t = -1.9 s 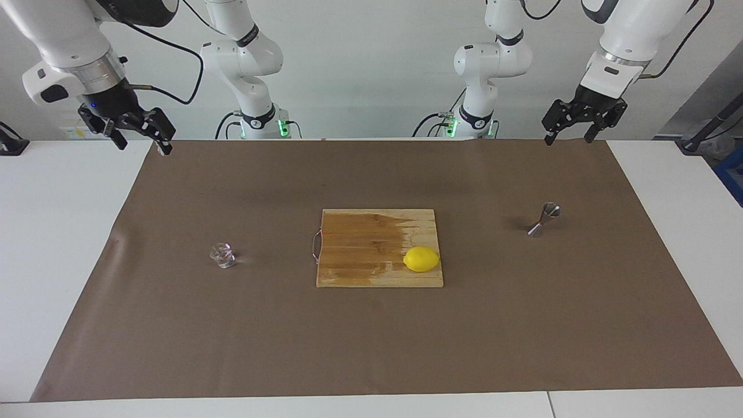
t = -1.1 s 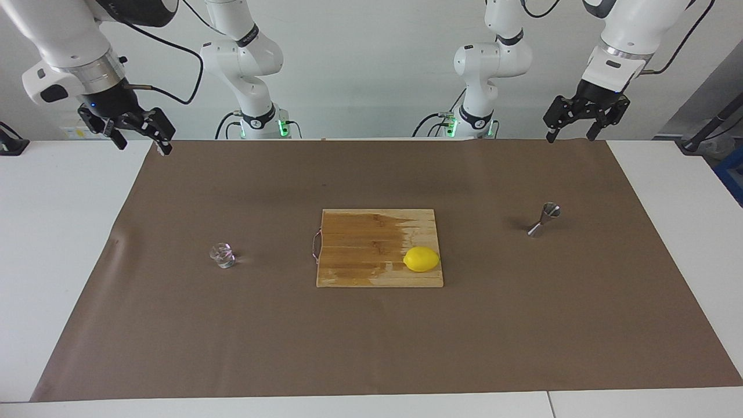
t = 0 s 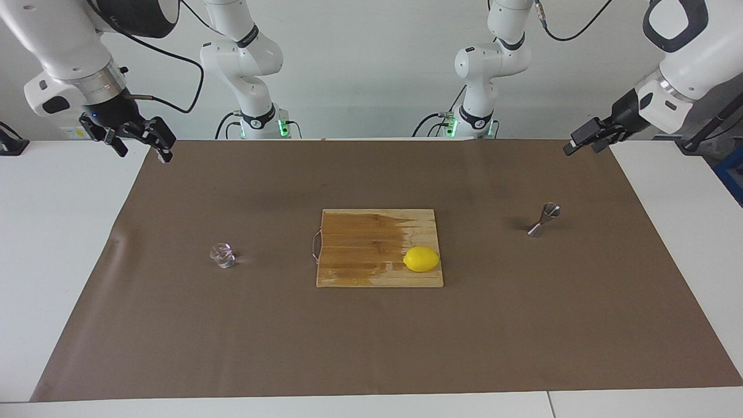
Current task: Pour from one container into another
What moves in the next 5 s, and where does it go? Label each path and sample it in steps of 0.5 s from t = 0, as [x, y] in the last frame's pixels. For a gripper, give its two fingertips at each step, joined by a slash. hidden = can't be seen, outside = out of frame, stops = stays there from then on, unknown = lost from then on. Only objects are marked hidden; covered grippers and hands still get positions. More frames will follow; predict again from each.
robot's left gripper: [571, 160]/[594, 158] [575, 183]/[585, 178] [588, 191]/[586, 178] [581, 188]/[579, 173] [582, 190]/[573, 171] [573, 198]/[562, 177] [571, 214]/[558, 189] [570, 223]/[558, 195] [567, 230]/[554, 202] [561, 231]/[550, 204] [561, 231]/[549, 204]

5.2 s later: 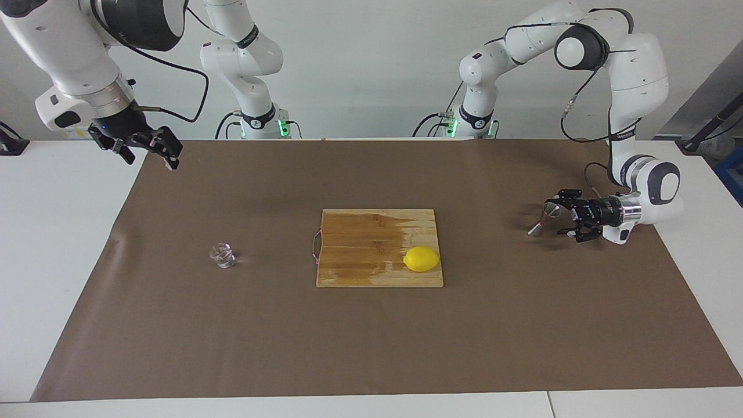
metal jigger: [543, 219] [543, 219] [543, 219] [543, 221] [543, 222] [543, 222] [542, 222] [542, 222] [537, 219] [513, 214] [463, 210]
robot's left gripper: [560, 231]/[548, 204] [560, 231]/[548, 204] [561, 232]/[549, 204] [557, 229]/[548, 208] [557, 228]/[548, 209] [554, 226]/[547, 210] [555, 227]/[547, 209] [553, 225]/[547, 210] [549, 223]/[543, 208] [524, 211]/[519, 197] [468, 210]/[465, 195]

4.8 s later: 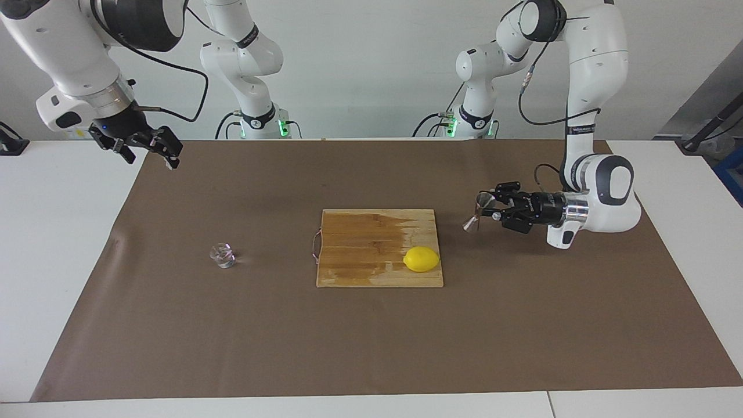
metal jigger: [478, 211] [432, 208] [396, 207] [384, 215] [377, 223] [374, 229] stops
robot's left gripper: [486, 211]/[482, 196] [434, 206]/[432, 191] [394, 208]/[392, 192] [385, 217]/[384, 202] [376, 223]/[374, 209] [375, 233]/[373, 218] [373, 234]/[372, 219] [380, 242]/[377, 215] [389, 245]/[386, 218] [419, 238]/[419, 214] [466, 218]/[474, 200]
robot's right gripper: [133, 160]/[174, 164] [133, 160]/[174, 164] [134, 160]/[174, 164] [134, 160]/[175, 164] [134, 160]/[175, 165] [135, 161]/[176, 165] [135, 161]/[176, 165] [135, 161]/[176, 165] [131, 165]/[173, 168] [122, 205]/[167, 200] [129, 240]/[170, 222]

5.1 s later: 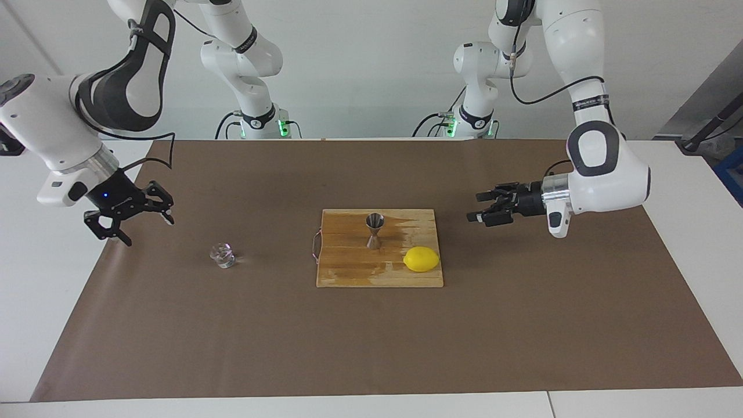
robot's left gripper: [471, 216]/[480, 198] [510, 194]/[534, 184] [528, 174]/[565, 176] [547, 152]/[585, 156] [552, 146]/[590, 147] [550, 147]/[586, 147] [551, 151]/[588, 151] [559, 160]/[596, 157] stops
robot's right gripper: [132, 242]/[171, 223] [150, 240]/[178, 213] [159, 239]/[183, 211] [184, 253]/[204, 224] [196, 262]/[213, 235] [210, 263]/[225, 235] [210, 265]/[224, 237] [215, 265]/[227, 236] stops

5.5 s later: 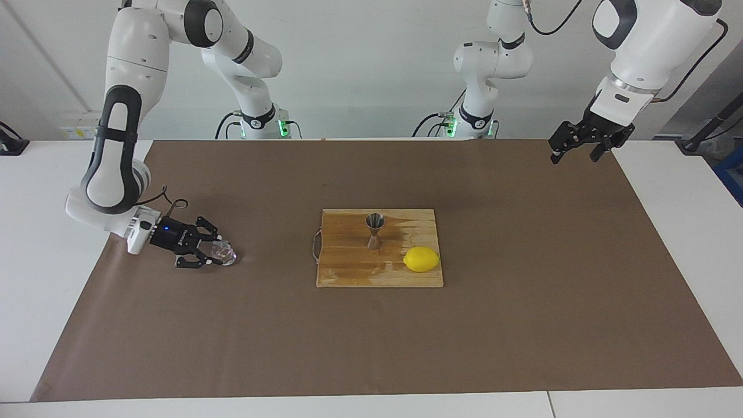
small clear glass: [224, 253] [218, 256] [223, 252] [247, 243] [285, 239] [315, 228] [335, 213] [350, 208] [353, 206] [358, 204] [359, 206]
robot's right gripper: [222, 263]/[229, 247] [217, 266]/[224, 251] [220, 264]/[228, 248] [246, 255]/[253, 238] [284, 251]/[290, 234] [314, 243]/[318, 226] [335, 227]/[339, 210] [347, 222]/[351, 206] [348, 219]/[353, 204] [351, 217]/[357, 202] [356, 220]/[362, 206]

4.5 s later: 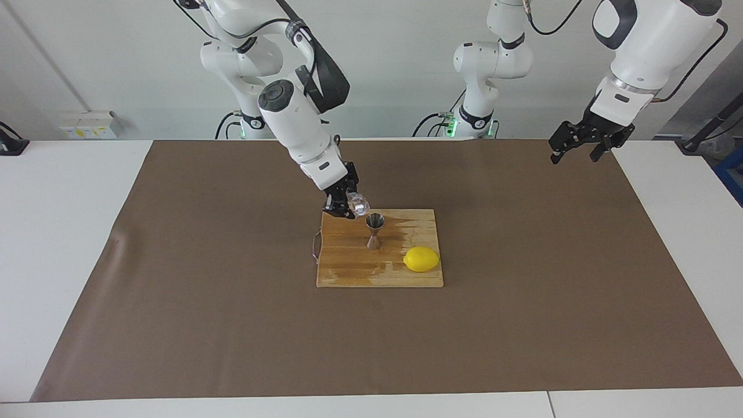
small clear glass: [358, 204] [359, 206] [362, 209] [363, 210] [363, 211] [367, 211] stops

